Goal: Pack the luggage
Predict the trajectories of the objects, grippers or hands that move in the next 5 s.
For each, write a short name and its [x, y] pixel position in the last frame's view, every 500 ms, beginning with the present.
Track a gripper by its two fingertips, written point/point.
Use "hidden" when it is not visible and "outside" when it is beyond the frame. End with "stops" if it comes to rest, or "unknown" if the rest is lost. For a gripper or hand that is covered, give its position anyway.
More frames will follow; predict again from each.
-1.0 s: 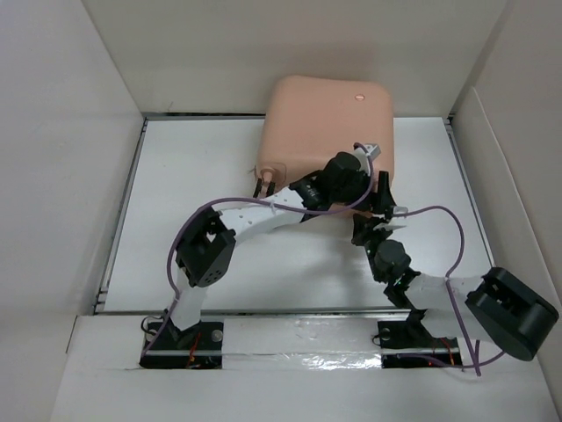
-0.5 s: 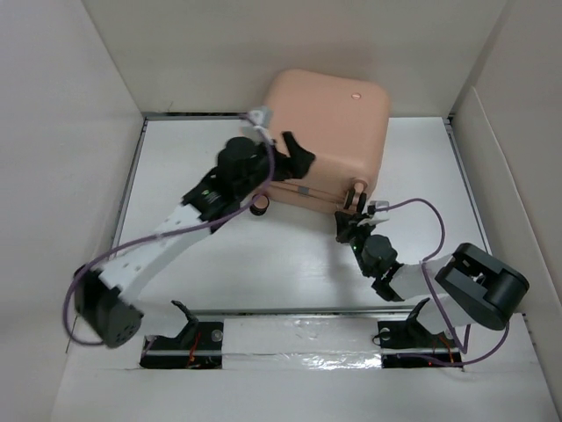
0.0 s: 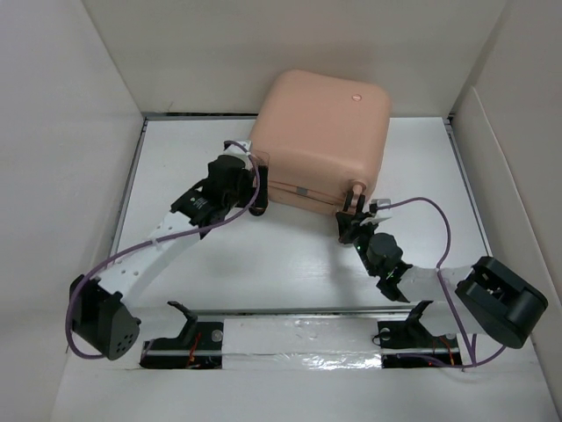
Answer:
pink hard-shell suitcase: [321, 142] [321, 142] [322, 142] [341, 152] [334, 159] stops
robot's left gripper: [232, 188]/[265, 192] [235, 178]/[264, 185] [245, 175]/[260, 178] [292, 199]/[307, 199] [281, 208]/[293, 205] [294, 218]/[305, 214] [300, 219]/[309, 214] [302, 219]/[309, 213] [292, 220]/[305, 213] [261, 211]/[263, 211] [270, 230]/[277, 231]
robot's right gripper: [335, 212]/[335, 212] [334, 213]/[334, 213] [332, 213]/[332, 213] [295, 213]/[295, 213] [263, 220]/[263, 220] [281, 246]/[293, 236] [292, 232]/[311, 220] [279, 224]/[297, 215] [279, 218]/[294, 212] stops

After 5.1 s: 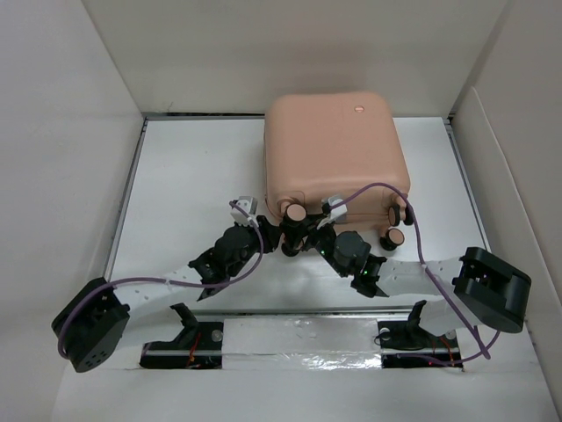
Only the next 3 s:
pink hard-shell suitcase: [335, 163] [336, 162] [337, 162] [339, 163] [331, 170] [317, 180] [317, 180]
robot's left gripper: [274, 226]/[281, 227] [280, 219]/[286, 220] [280, 220]/[282, 220] [263, 206]/[265, 206] [212, 188]/[236, 174] [174, 184]/[195, 174] [169, 200]/[198, 194]
robot's right gripper: [282, 219]/[297, 213] [283, 219]/[298, 212] [285, 219]/[300, 212] [291, 226]/[306, 218] [267, 225]/[282, 216] [239, 235]/[265, 210] [416, 189]/[439, 188]

